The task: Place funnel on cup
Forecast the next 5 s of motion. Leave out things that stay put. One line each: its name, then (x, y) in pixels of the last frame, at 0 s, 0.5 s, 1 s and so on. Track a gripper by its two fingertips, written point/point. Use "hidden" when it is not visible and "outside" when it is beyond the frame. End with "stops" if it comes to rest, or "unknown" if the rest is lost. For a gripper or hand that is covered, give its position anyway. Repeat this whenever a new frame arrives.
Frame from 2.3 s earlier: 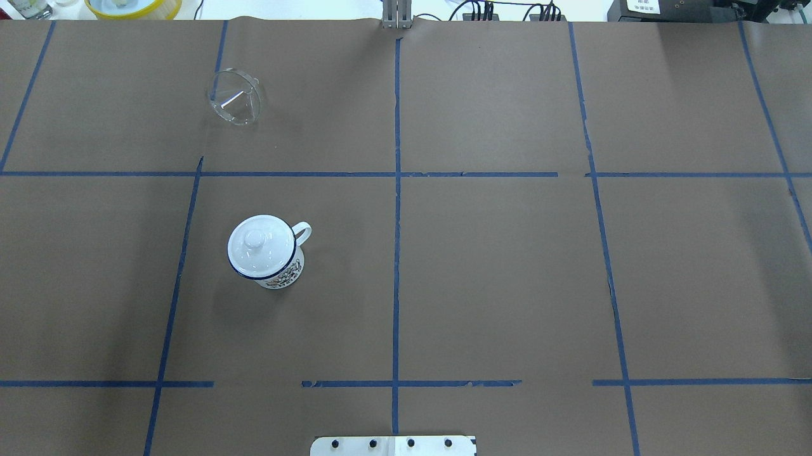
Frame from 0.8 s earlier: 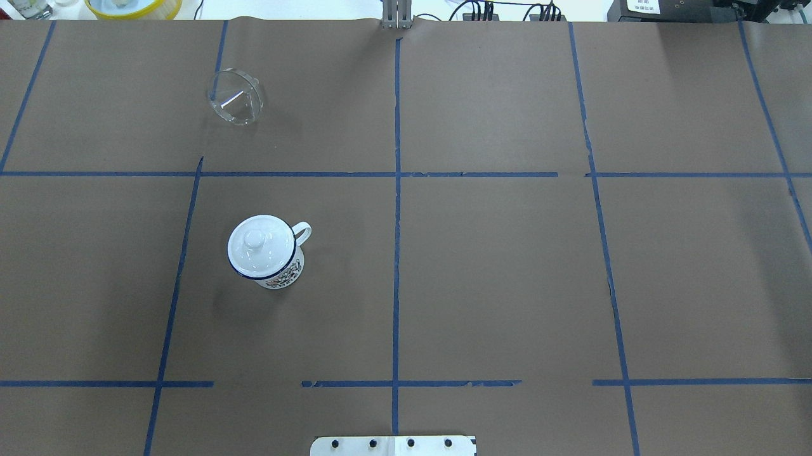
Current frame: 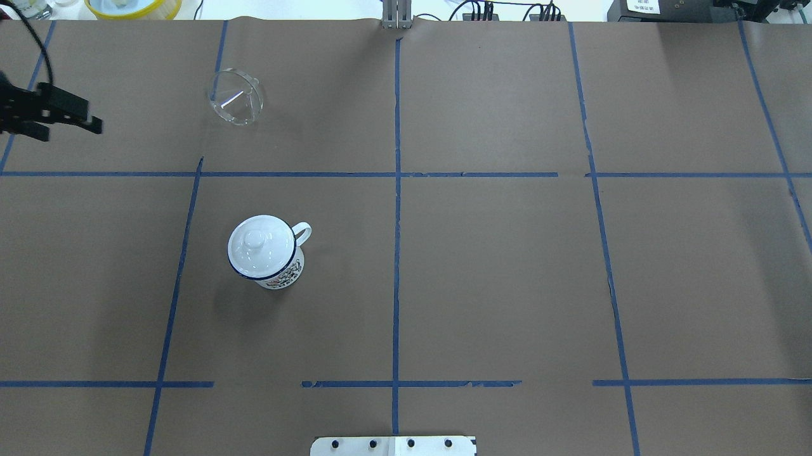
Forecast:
white round lid: (261, 246) (261, 246) (261, 246) (261, 246) (261, 246) (261, 246) (262, 246) (260, 243) (249, 233) (225, 248) (191, 284)
robot's left gripper: (50, 135)/(100, 129) (186, 178)/(238, 168) (227, 219)/(279, 208) (236, 238)/(289, 227) (236, 242)/(289, 231) (230, 246)/(284, 235) (230, 245)/(282, 235) (248, 243)/(269, 239) (244, 234)/(264, 230) (169, 245)/(192, 242) (143, 281)/(165, 279)

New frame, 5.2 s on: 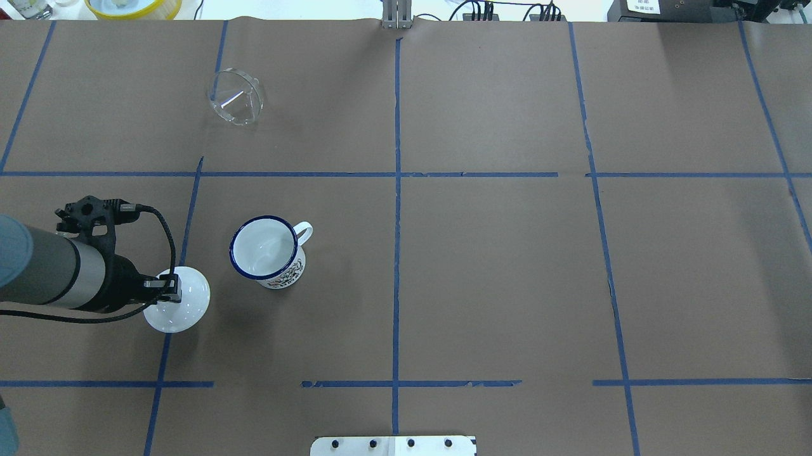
white round lid: (176, 299) (184, 309) (189, 317) (191, 316) (198, 314) stops
robot's left gripper: (158, 297)/(178, 295) (169, 315)/(188, 313) (172, 314)/(191, 313) (172, 313)/(192, 312) (153, 275)/(204, 267) (134, 183)/(177, 152) (205, 121)/(223, 75) (224, 109)/(235, 66) (228, 103)/(239, 63) (233, 91)/(241, 60) (231, 59)/(231, 57)

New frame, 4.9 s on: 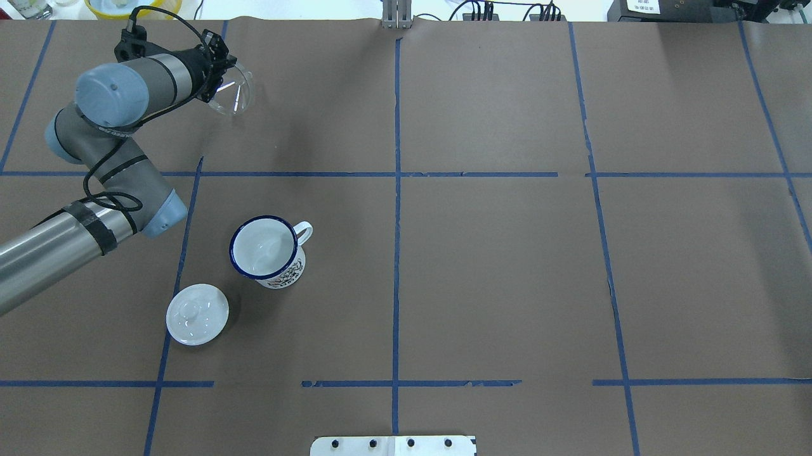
clear glass funnel: (228, 89) (237, 58) (238, 58) (225, 128) (222, 184) (239, 216) (254, 245) (256, 245) stops
robot's left gripper: (232, 62)/(232, 60) (233, 19)/(233, 17) (251, 3)/(251, 0) (236, 50)/(237, 48) (261, 183)/(263, 182) (280, 222)/(282, 221) (283, 225)/(285, 224) (288, 230)/(290, 229) (286, 237)/(288, 236) (279, 240)/(298, 230) (252, 218)/(302, 193)

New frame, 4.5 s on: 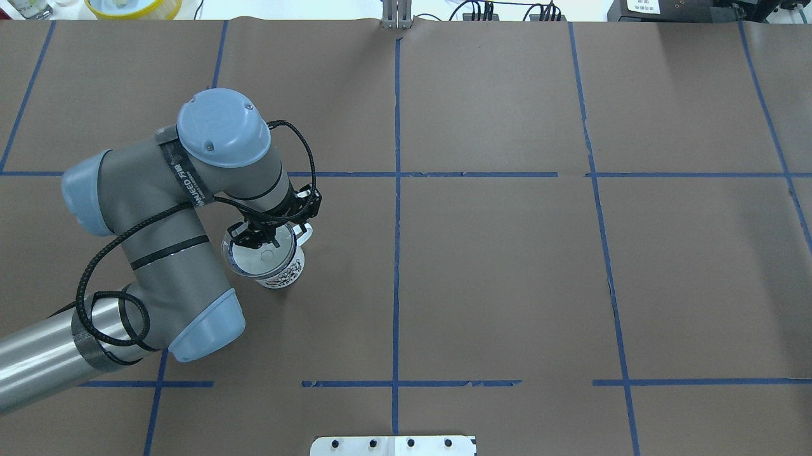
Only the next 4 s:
robot's left gripper: (279, 241)/(298, 230) (252, 217)/(302, 192) (126, 137)/(186, 129) outside outside outside outside outside outside

